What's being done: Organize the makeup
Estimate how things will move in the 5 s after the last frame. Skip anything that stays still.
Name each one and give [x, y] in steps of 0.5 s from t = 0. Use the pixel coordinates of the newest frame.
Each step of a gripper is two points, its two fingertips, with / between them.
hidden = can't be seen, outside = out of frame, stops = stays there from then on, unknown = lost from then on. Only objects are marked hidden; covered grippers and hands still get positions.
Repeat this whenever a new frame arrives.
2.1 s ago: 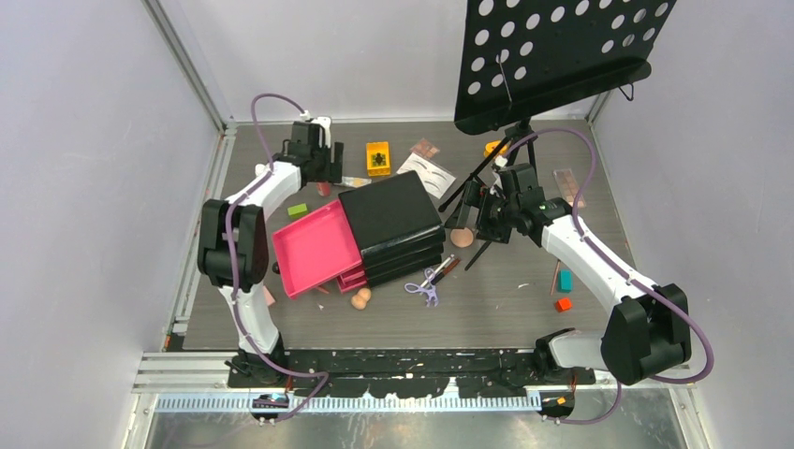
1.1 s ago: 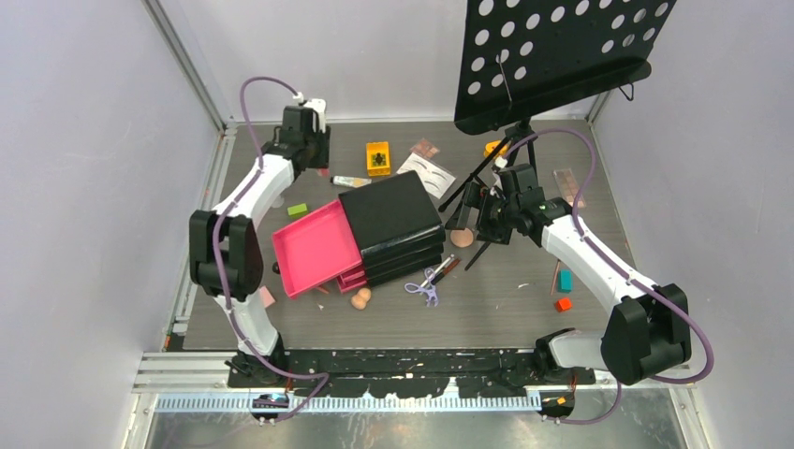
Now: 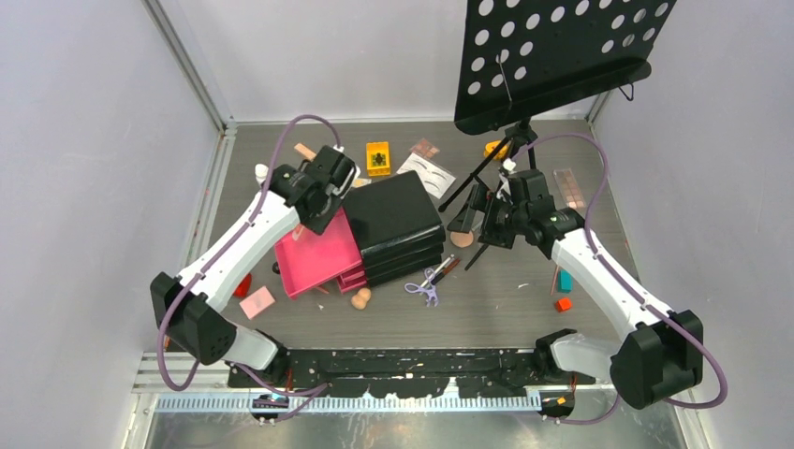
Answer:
robot's left gripper: [301, 217]/[312, 225] [294, 227]/[305, 235] [291, 223]/[308, 237] [291, 199]/[321, 216] [278, 171]/[314, 172] [289, 162]/[327, 154] [293, 132]/[327, 118] [307, 114]/[335, 96] [324, 117]/[355, 103] [320, 158]/[348, 144] [327, 185]/[350, 168]
robot's right gripper: [450, 228]/[478, 238] [451, 228]/[478, 239] [451, 228]/[478, 239] [451, 228]/[479, 240] [456, 230]/[485, 241] [474, 219]/[507, 231] [490, 204]/[524, 221] [517, 187]/[550, 209] [517, 185]/[552, 204] stops

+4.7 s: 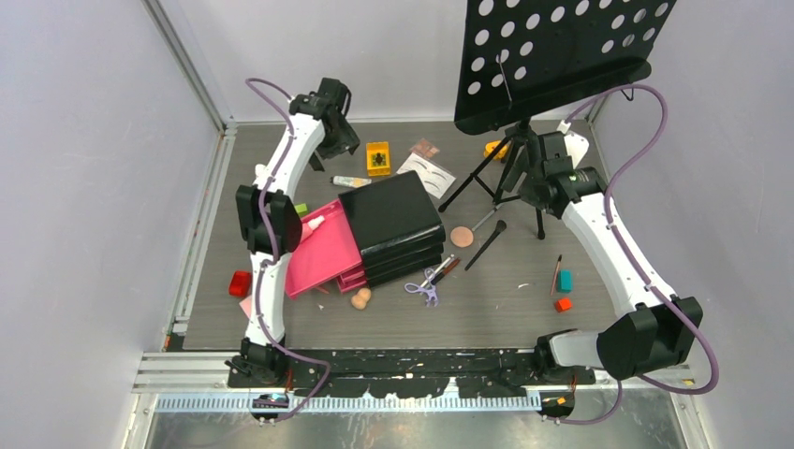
cream tube with black cap: [351, 181] [351, 181] [351, 181] [349, 183] [346, 171] [319, 136] [296, 174] [286, 225] [297, 241] [303, 246] [306, 248]
robot's left gripper: [323, 169]/[349, 153] [329, 188]/[351, 171] [335, 191]/[354, 172] [339, 188]/[347, 180] [335, 168]/[343, 162] [308, 120]/[318, 116] [284, 167]/[296, 166] [284, 208]/[293, 210] [300, 227]/[305, 232] [312, 238]/[315, 243] [306, 223]/[317, 250]

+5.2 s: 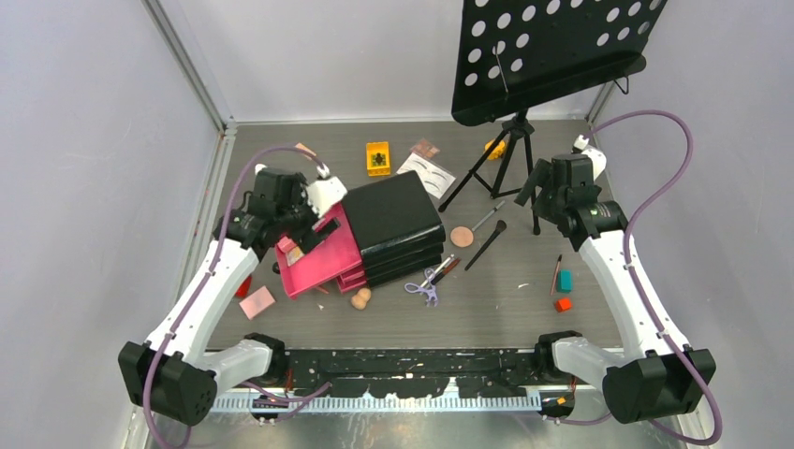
robot's left gripper: [296, 205]/[319, 235] [268, 161]/[311, 167] [267, 150]/[309, 143] [271, 155]/[311, 147] [273, 169]/[312, 160] [260, 203]/[299, 185] [258, 222]/[292, 197] [250, 246]/[277, 214] [256, 259]/[282, 229] [256, 265]/[283, 235] [265, 265]/[287, 240]
robot's right gripper: [525, 196]/[558, 212] [530, 194]/[563, 213] [556, 189]/[586, 214] [588, 187]/[607, 219] [589, 181]/[606, 212] [577, 189]/[594, 218] [573, 191]/[591, 219] [547, 181]/[569, 205] [524, 195]/[549, 215] [499, 200]/[524, 216] [477, 199]/[499, 208]

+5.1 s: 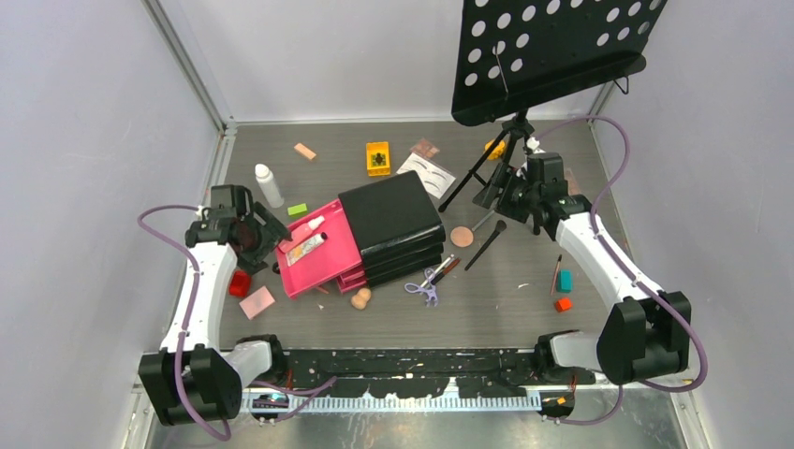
pink bottle with white cap: [301, 233] [302, 233] [303, 231] [303, 231] [303, 231] [303, 231] [302, 230] [301, 228] [301, 214] [309, 213] [323, 213]
cream tube with black cap: [306, 248] [307, 248] [308, 247] [308, 247] [308, 247] [308, 247] [307, 246] [306, 244] [302, 231] [309, 229] [322, 228]
pink drawer: [316, 247] [316, 247] [318, 246] [318, 246] [318, 246] [318, 246] [317, 246] [316, 244] [313, 234] [320, 233] [332, 232]
robot's left gripper: [266, 263]/[288, 239] [275, 248]/[288, 235] [282, 243]/[284, 240] [268, 250]/[275, 244] [271, 247]/[277, 243] [275, 256]/[279, 253] [278, 253]/[279, 253] [275, 249]/[275, 248] [271, 230]/[272, 229] [283, 228]/[284, 228] [294, 226]/[294, 225]
robot's right gripper: [476, 200]/[497, 209] [468, 202]/[485, 207] [466, 202]/[483, 208] [465, 203]/[482, 208] [465, 204]/[482, 209] [464, 202]/[482, 207] [464, 202]/[481, 207] stops

